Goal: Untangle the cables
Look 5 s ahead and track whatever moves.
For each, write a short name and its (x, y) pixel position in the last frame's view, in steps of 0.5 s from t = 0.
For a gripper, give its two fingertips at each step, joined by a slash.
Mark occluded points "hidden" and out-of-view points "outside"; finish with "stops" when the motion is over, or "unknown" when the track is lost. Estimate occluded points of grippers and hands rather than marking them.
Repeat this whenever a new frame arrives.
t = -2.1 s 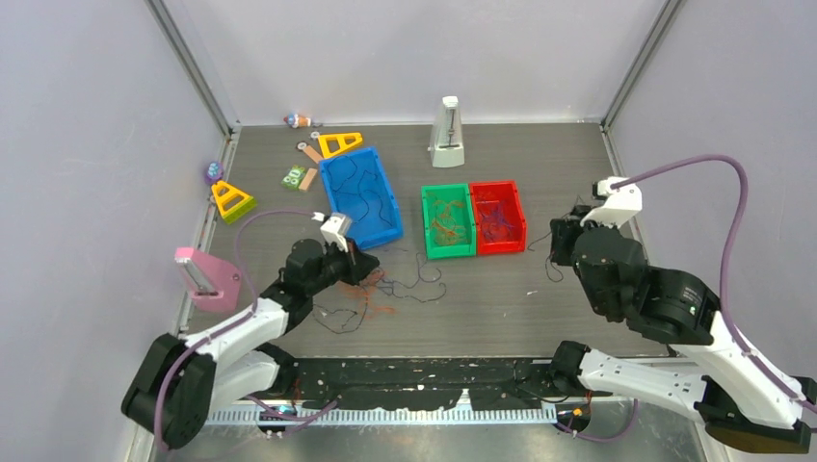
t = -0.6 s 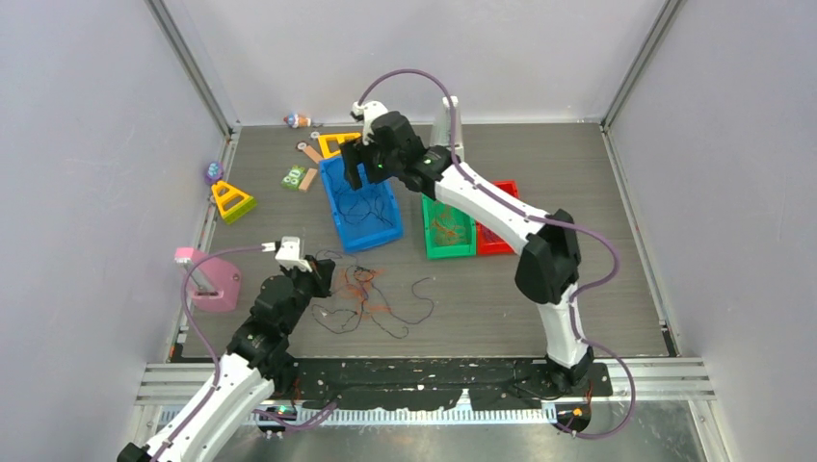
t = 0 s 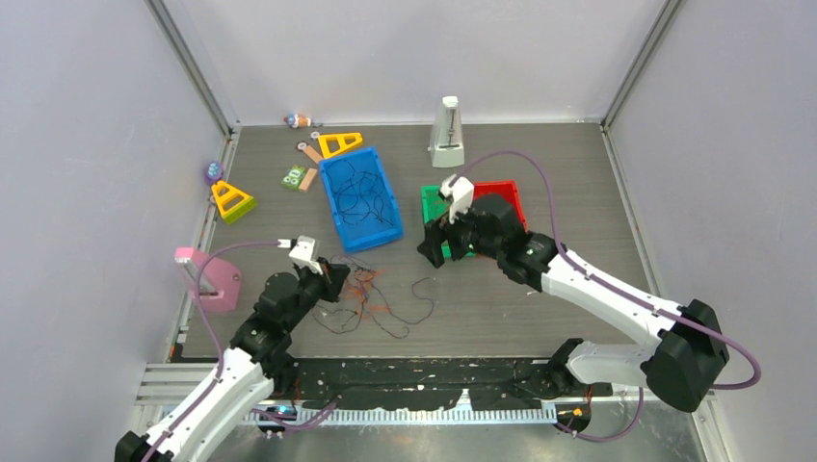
purple cable: (388, 297) (397, 292) (393, 282) (383, 270) (382, 246) (376, 237) (380, 236) (367, 256) (370, 257) (385, 269) (384, 274)
orange cable: (360, 290) (366, 294) (369, 300) (380, 309) (390, 303) (436, 285) (488, 287) (494, 293) (484, 296) stops
black cable: (345, 309) (345, 310) (343, 315) (346, 317) (359, 305) (421, 272) (465, 265) (481, 270) (475, 278) stops
robot's left gripper: (348, 267)/(348, 268) (377, 257)/(378, 257) (396, 242)/(397, 242) (403, 231)/(403, 231) (375, 199)/(376, 199) (315, 199)/(316, 200) (305, 213)/(306, 213) (279, 219)/(280, 219) (312, 222)/(314, 222) (315, 244)/(351, 249) (372, 261)/(399, 276)
robot's right gripper: (419, 248)/(443, 229) (404, 274)/(422, 253) (400, 289)/(415, 264) (379, 293)/(392, 265) (381, 298)/(388, 289) (450, 264)/(451, 263) (504, 256)/(506, 256) (506, 259)/(538, 266) (457, 267)/(488, 254) (462, 270)/(494, 265) (476, 276)/(505, 279)

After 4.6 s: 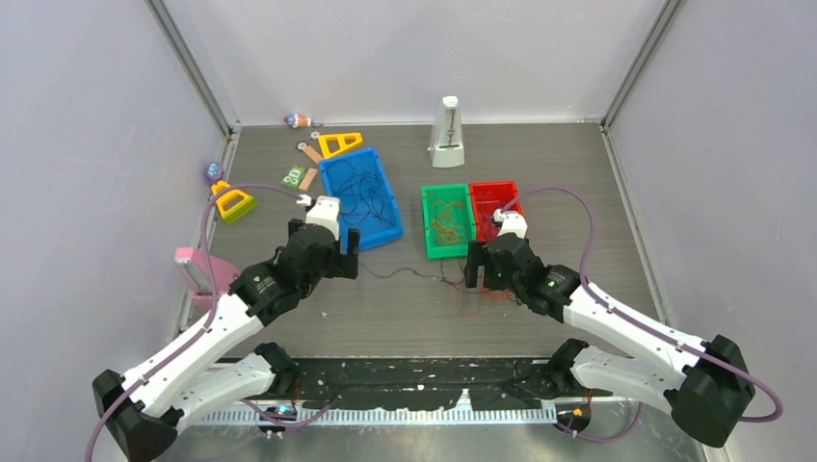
purple cable: (387, 271) (383, 275) (379, 280) (377, 284) (379, 284) (377, 280) (357, 276) (363, 281) (381, 283) (401, 283) (405, 276)
orange cable: (484, 296) (484, 297) (485, 297) (485, 297) (489, 293) (505, 287) (529, 291) stops
black cable: (475, 278) (475, 278) (475, 278) (475, 278) (478, 277) (489, 274) (505, 273) (521, 280) stops
robot's left gripper: (318, 247)/(356, 253) (381, 266)/(406, 282) (394, 275)/(416, 292) (404, 265)/(419, 278) (419, 285)/(419, 285) (370, 268)/(371, 268) (322, 257)/(323, 256) (344, 256)/(345, 257) (377, 240)/(378, 241) (403, 241)/(404, 242) (413, 224)/(413, 224)
robot's right gripper: (466, 271)/(499, 269) (477, 279)/(504, 282) (491, 288)/(494, 288) (493, 285)/(494, 285) (498, 280)/(499, 280) (526, 272)/(528, 272) (548, 270)/(557, 276) (489, 266)/(522, 270) (466, 267)/(497, 264) (459, 256)/(486, 242) (417, 261)/(443, 237)

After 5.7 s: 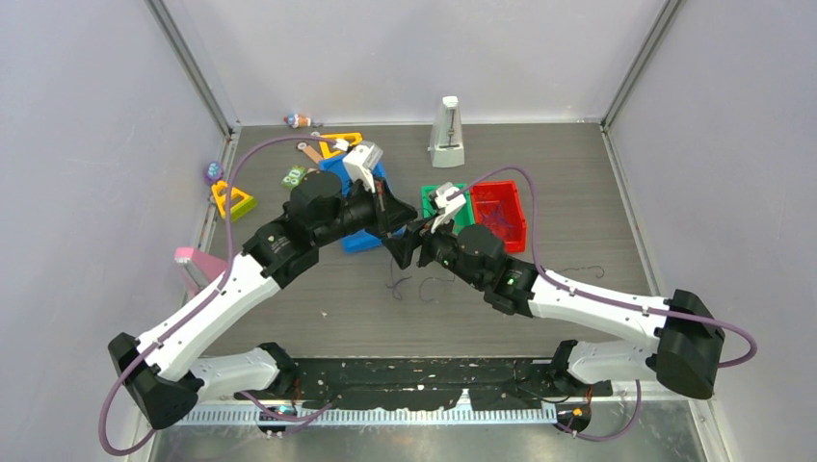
purple cable: (411, 272) (410, 255) (410, 234) (419, 217) (456, 214) (492, 220) stops
robot's left gripper: (416, 211)/(417, 211) (411, 181)/(412, 181) (403, 163)/(404, 163) (392, 175)/(393, 175) (441, 203)/(442, 203) (489, 194)/(490, 194) (487, 210)/(493, 211) (466, 186)/(485, 188) (397, 212)/(418, 216) (373, 250)/(394, 256) (395, 262)/(412, 273)
robot's right gripper: (383, 239)/(407, 224) (383, 241)/(400, 230) (399, 252)/(400, 251) (422, 251)/(423, 250) (475, 206)/(476, 206) (490, 191)/(491, 191) (496, 207)/(498, 207) (498, 218)/(499, 218) (490, 220)/(493, 220) (480, 202)/(508, 205) (506, 181)/(538, 191)

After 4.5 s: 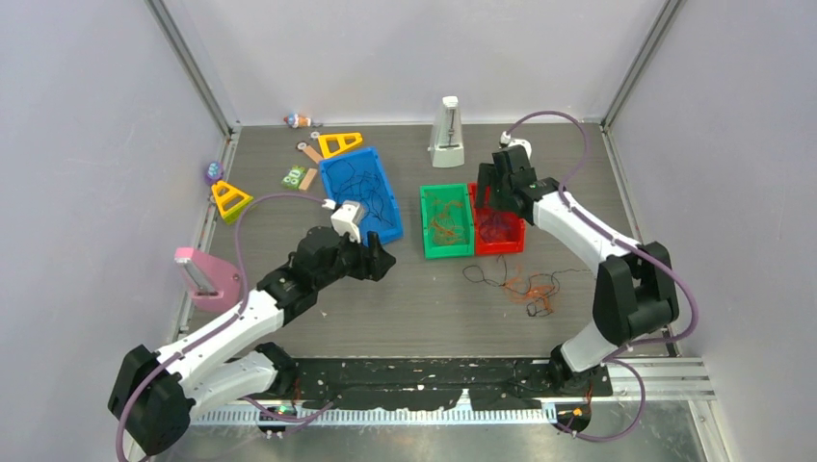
orange cable: (529, 291) (529, 291) (529, 291) (529, 291) (529, 291) (529, 291) (480, 302) (432, 313) (433, 313) (432, 312) (414, 289)
black cable: (517, 282) (517, 282) (517, 282) (517, 282) (517, 282) (517, 282) (466, 307) (416, 332) (416, 332) (416, 331) (402, 312)
robot's left gripper: (374, 252)/(394, 257) (396, 263)/(413, 275) (402, 265)/(420, 277) (405, 264)/(423, 275) (405, 261)/(423, 274) (410, 268)/(426, 282) (407, 260)/(424, 276) (405, 264)/(424, 281) (407, 282)/(425, 298) (423, 296)/(425, 297) (402, 269)/(403, 270)
robot's right gripper: (481, 201)/(510, 203) (506, 181)/(538, 191) (487, 193)/(508, 202) (477, 203)/(491, 208) (494, 191)/(529, 202) (514, 269)/(549, 285) (493, 298)/(495, 299) (431, 289)/(458, 289) (443, 290)/(469, 289) (440, 291)/(447, 290) (470, 275)/(475, 275)

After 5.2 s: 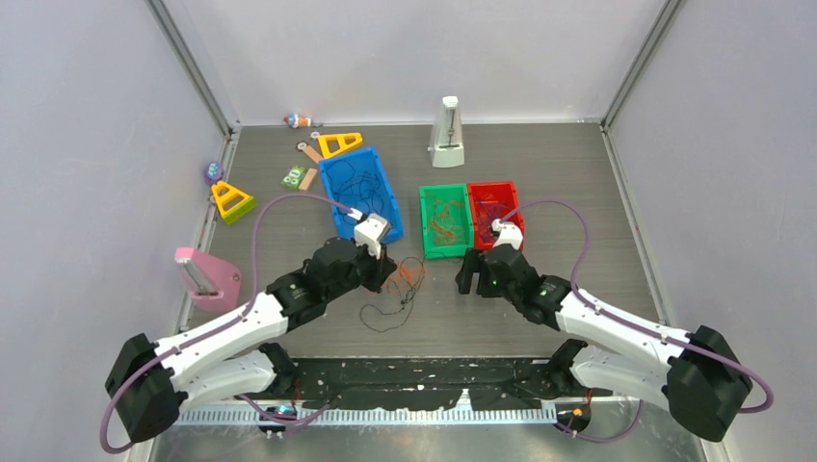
orange cable: (403, 276) (413, 281) (413, 286) (411, 292) (394, 283) (332, 245) (304, 249) (354, 254) (380, 262) (383, 264) (370, 254)
black cable: (393, 302) (397, 307) (399, 310) (397, 315) (403, 308) (477, 261) (528, 255) (454, 271) (450, 294) stops
robot's left gripper: (395, 264)/(396, 265) (405, 264)/(406, 265) (405, 268)/(405, 269) (403, 275)/(403, 276) (387, 266)/(388, 266) (297, 233)/(298, 233) (261, 235)/(262, 235) (330, 230)/(331, 230) (363, 240)/(364, 240) (362, 241)/(363, 242) (354, 234)/(355, 234)
robot's right gripper: (458, 278)/(488, 278) (436, 263)/(468, 261) (431, 266)/(457, 280) (423, 274)/(445, 290) (453, 273)/(454, 273) (535, 260)/(536, 261) (569, 242)/(570, 243) (485, 250)/(487, 248) (422, 282)/(442, 256) (416, 264)/(439, 244) (423, 248)/(424, 248)

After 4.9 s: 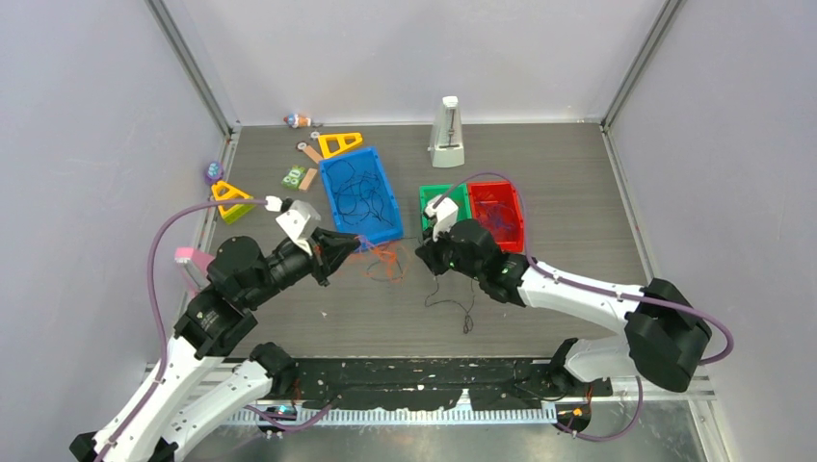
orange cable: (380, 257) (315, 239) (336, 225) (417, 231) (442, 220) stops
black cable: (447, 292) (465, 292) (485, 298) stops
robot's left gripper: (360, 238)/(360, 238) (286, 218)/(287, 218) (312, 204)/(313, 205) (409, 209)/(410, 209) (444, 181)/(445, 181) (443, 212)/(444, 213) (429, 196)/(459, 205) (398, 211)/(431, 223) (350, 237)/(385, 249) (325, 238)/(364, 249) (317, 239)/(357, 248)
robot's right gripper: (418, 251)/(419, 250) (489, 266)/(490, 266) (511, 266)/(513, 266) (512, 275)/(513, 275) (512, 274)/(513, 275) (514, 277)/(515, 277) (494, 291)/(530, 302) (497, 288)/(530, 307) (502, 283)/(525, 313) (492, 284)/(512, 315) (486, 291)/(488, 294)

